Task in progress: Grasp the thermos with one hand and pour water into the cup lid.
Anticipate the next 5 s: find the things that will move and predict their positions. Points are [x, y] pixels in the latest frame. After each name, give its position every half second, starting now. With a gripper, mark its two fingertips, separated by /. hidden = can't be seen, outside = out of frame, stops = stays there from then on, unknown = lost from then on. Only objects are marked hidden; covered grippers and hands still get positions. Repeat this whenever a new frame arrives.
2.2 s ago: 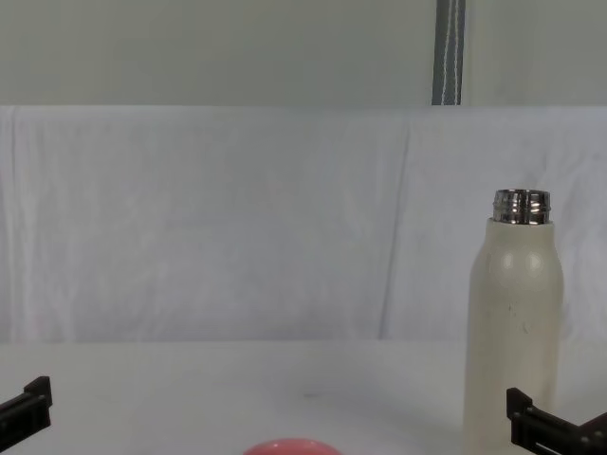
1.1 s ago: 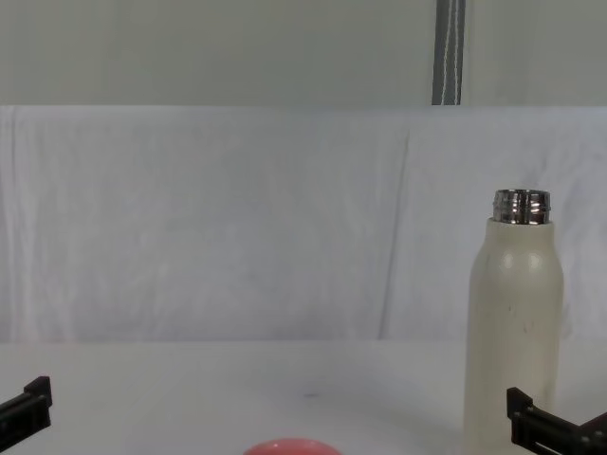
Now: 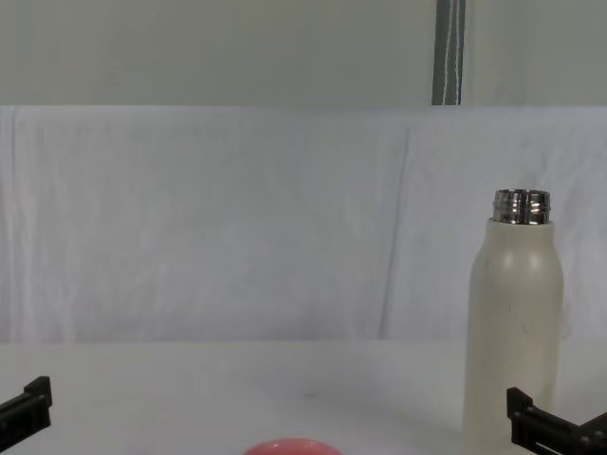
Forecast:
cream thermos with steel neck: [514, 341] [514, 341] [514, 341] [514, 341] [514, 341] [514, 341] [514, 341] [517, 340] [521, 336] [521, 333] [522, 330]
right gripper: [513, 403]/[605, 377] [513, 403]/[605, 377] [517, 403]/[605, 380] [518, 400]/[605, 383] [508, 396]/[597, 382] [496, 396]/[582, 385] [485, 391]/[568, 381] [478, 385]/[563, 378] [479, 383]/[565, 375] [480, 382]/[567, 371] [482, 381]/[569, 366]

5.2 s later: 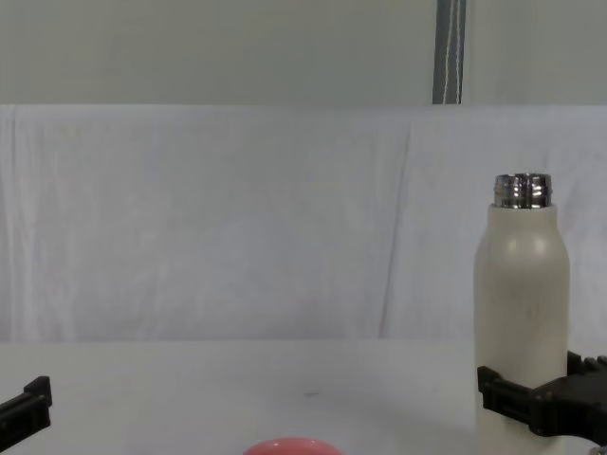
cream thermos with steel neck: [522, 329] [526, 302] [525, 288] [516, 309] [506, 331] [493, 353] [478, 373] [468, 379] [460, 375] [453, 373] [453, 373]
right gripper: [483, 380]/[570, 364] [500, 365]/[585, 320] [513, 368]/[592, 298] [523, 387]/[590, 302] [526, 401]/[583, 304] [521, 413]/[565, 309] [517, 426]/[547, 317] [510, 429]/[535, 319] [500, 426]/[526, 318] [492, 424]/[519, 316] [492, 423]/[518, 316]

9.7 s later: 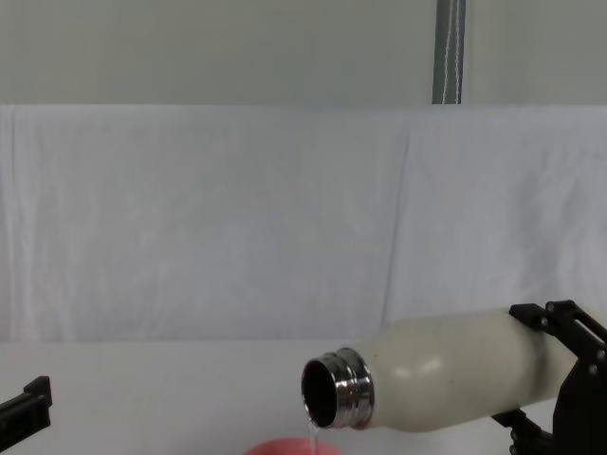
cream thermos with steel neck: [452, 370] [451, 370] [451, 374] [451, 375] [450, 375] [449, 374] [449, 374] [449, 370] [451, 361] [470, 336] [518, 289]
right gripper: [496, 415]/[514, 311] [495, 414]/[513, 310] [495, 419]/[513, 314] [495, 420]/[513, 315] [495, 420]/[512, 314] [494, 420]/[510, 314] [493, 420]/[509, 313] [491, 417]/[511, 311] [488, 413]/[514, 308] [492, 397]/[535, 302] [506, 363]/[583, 291]

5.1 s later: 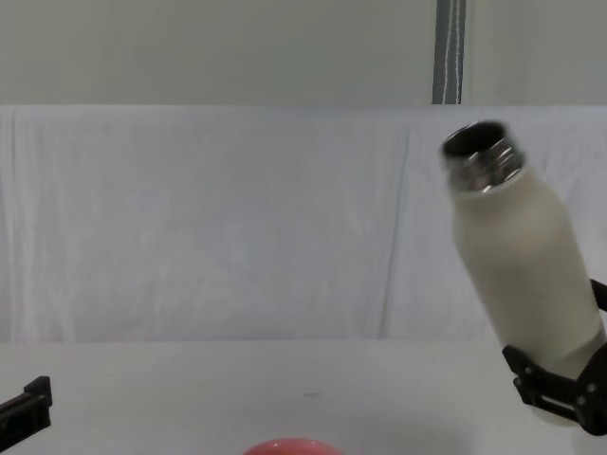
cream thermos with steel neck: [527, 280] [561, 296] [556, 318] [546, 325] [538, 334] [536, 340] stops
right gripper: [509, 356]/[593, 289] [524, 359]/[605, 336] [515, 373]/[605, 359] [504, 372]/[593, 362] [496, 384]/[585, 373] [495, 392]/[584, 382] [494, 393]/[585, 383] [493, 393]/[585, 382] [496, 398]/[585, 385] [506, 413]/[592, 399] [518, 424]/[600, 409]

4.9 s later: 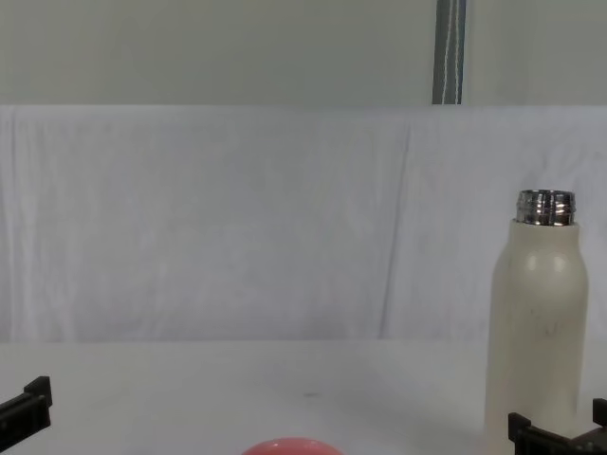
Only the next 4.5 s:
right gripper: [514, 427]/[598, 411] [532, 414]/[605, 398] [512, 390]/[597, 366] [476, 401]/[570, 370] [460, 408]/[553, 377] stops

